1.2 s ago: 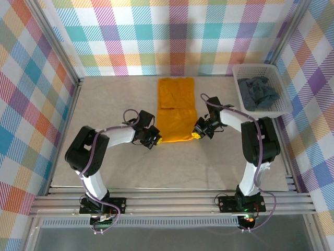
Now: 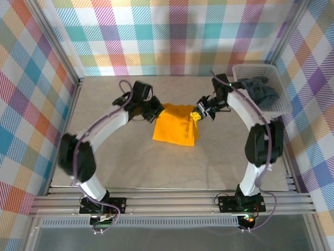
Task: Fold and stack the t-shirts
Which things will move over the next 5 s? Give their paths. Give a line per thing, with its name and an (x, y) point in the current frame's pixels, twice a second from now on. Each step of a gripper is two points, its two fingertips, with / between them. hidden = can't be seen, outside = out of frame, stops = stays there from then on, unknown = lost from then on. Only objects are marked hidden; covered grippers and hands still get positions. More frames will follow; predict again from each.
orange t-shirt: (176, 124) (175, 121) (176, 121) (174, 120) (136, 102) (110, 91) (105, 92) stops
robot's left gripper: (163, 111)/(163, 111) (158, 111)/(164, 103) (176, 144)/(182, 135) (183, 134)/(183, 134) (138, 116)/(138, 115) (119, 101)/(119, 100) (114, 104)/(114, 103) (103, 104)/(111, 88) (98, 135)/(116, 124) (95, 140)/(113, 135) (99, 129)/(117, 124)
robot's right gripper: (192, 117)/(192, 117) (197, 99)/(202, 106) (199, 120)/(204, 127) (200, 122)/(205, 129) (201, 122)/(205, 129) (200, 122)/(205, 129) (200, 109)/(204, 115) (201, 100)/(209, 112) (226, 115)/(243, 124) (226, 131)/(245, 134) (225, 122)/(242, 124)

